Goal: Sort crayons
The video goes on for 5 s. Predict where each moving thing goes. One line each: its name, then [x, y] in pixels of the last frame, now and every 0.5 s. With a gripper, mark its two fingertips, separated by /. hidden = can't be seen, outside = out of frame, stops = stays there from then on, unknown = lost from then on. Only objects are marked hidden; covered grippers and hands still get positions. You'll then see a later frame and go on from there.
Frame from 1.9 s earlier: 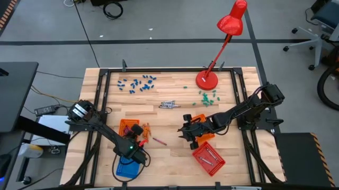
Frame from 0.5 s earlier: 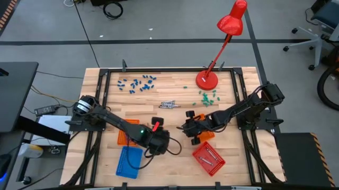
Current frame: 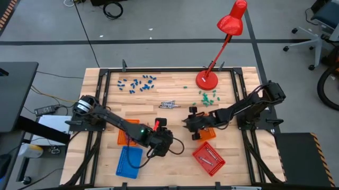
robot's left gripper: [170, 132]/[170, 137] [175, 130]/[175, 135] [177, 131]/[178, 136] [174, 127]/[174, 132] [172, 134]/[172, 139] [169, 141]/[168, 146] [162, 141]/[161, 145] [159, 142]/[159, 143] [157, 139]/[157, 140] [152, 131]/[151, 132] [140, 124]/[140, 125]
robot's right gripper: [182, 126]/[182, 121] [182, 112]/[182, 108] [183, 105]/[183, 101] stops

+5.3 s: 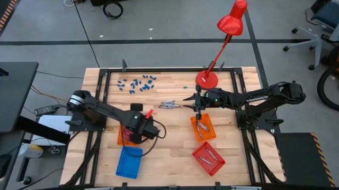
robot's left gripper: [138, 120]/[138, 121] [135, 125]/[135, 126] [136, 131]/[135, 132] [126, 131]/[125, 132] [128, 132]/[127, 132] [130, 129]/[128, 132] [137, 120]/[135, 122] [142, 115]/[140, 118] [147, 114]/[145, 118] [157, 117]/[156, 121] [163, 118]/[162, 122]
robot's right gripper: [183, 105]/[183, 101] [185, 105]/[185, 100] [187, 110]/[187, 105] [187, 111]/[187, 106] [187, 110]/[187, 106] [187, 110]/[187, 106] [187, 110]/[187, 106] [187, 111]/[187, 106] [185, 113]/[186, 109] [184, 112]/[184, 108] [181, 106]/[183, 103]

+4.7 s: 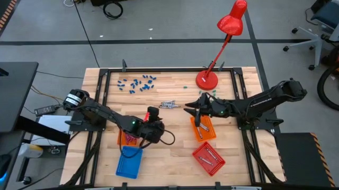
robot's left gripper: [162, 118]/[162, 122] [161, 115]/[161, 119] [164, 109]/[165, 114] [165, 106]/[166, 110] [161, 102]/[162, 106] [164, 104]/[165, 108] [165, 105]/[166, 108] [165, 106]/[165, 110] [164, 109]/[164, 111] [165, 109]/[165, 110] [174, 108]/[174, 109]
robot's right gripper: [184, 108]/[185, 105] [179, 107]/[181, 104] [181, 108]/[182, 103] [180, 115]/[180, 110] [181, 115]/[181, 111] [181, 114]/[181, 110] [181, 114]/[181, 110] [181, 115]/[181, 110] [181, 115]/[181, 110] [181, 114]/[182, 110] [189, 101]/[191, 97]

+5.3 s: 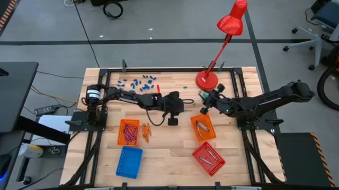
gray crayon: hidden [198, 118] [200, 123] [201, 127] stops
robot's left gripper: [183, 110]/[183, 111] [198, 117]/[198, 119] [201, 125]/[200, 126] [200, 125]/[199, 127] [200, 122]/[199, 126] [193, 111]/[193, 115] [174, 106]/[175, 111] [169, 105]/[170, 109] [161, 101]/[162, 105] [168, 100]/[168, 104] [176, 103]/[176, 107]
robot's right gripper: [198, 94]/[201, 90] [204, 90]/[207, 87] [204, 92]/[207, 88] [204, 92]/[207, 89] [204, 93]/[206, 89] [203, 92]/[205, 88] [203, 83]/[205, 79] [198, 89]/[200, 84] [198, 90]/[200, 85] [208, 86]/[210, 81] [207, 86]/[209, 81]

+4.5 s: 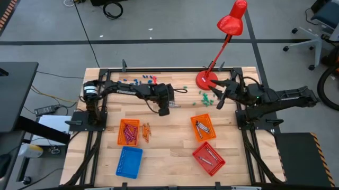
gray crayon: [174, 106] [174, 106] [174, 106] [174, 106] hidden hidden [195, 114] [198, 118] [203, 124] [203, 127] [202, 128]
robot's left gripper: [168, 100]/[168, 104] [176, 103]/[176, 107] [176, 106]/[176, 110] [176, 108]/[176, 109] [175, 107]/[175, 108] [176, 105]/[176, 106] [191, 109]/[191, 111] [202, 120]/[202, 121] [207, 125]/[206, 126] [205, 125]/[204, 128] [203, 115]/[202, 119]

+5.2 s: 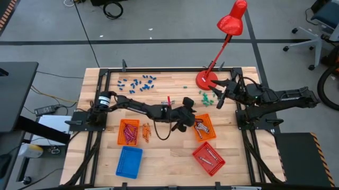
gray crayon: [168, 104] hidden hidden hidden hidden hidden hidden [166, 86] stops
robot's left gripper: [196, 111]/[195, 115] [176, 105]/[175, 109] [170, 103]/[169, 107] [168, 103]/[168, 107] [168, 104]/[168, 107] [164, 106]/[164, 110] [162, 109]/[162, 110] [166, 110]/[166, 111] [174, 108]/[174, 109] [193, 113]/[193, 114] [201, 126]/[200, 127]

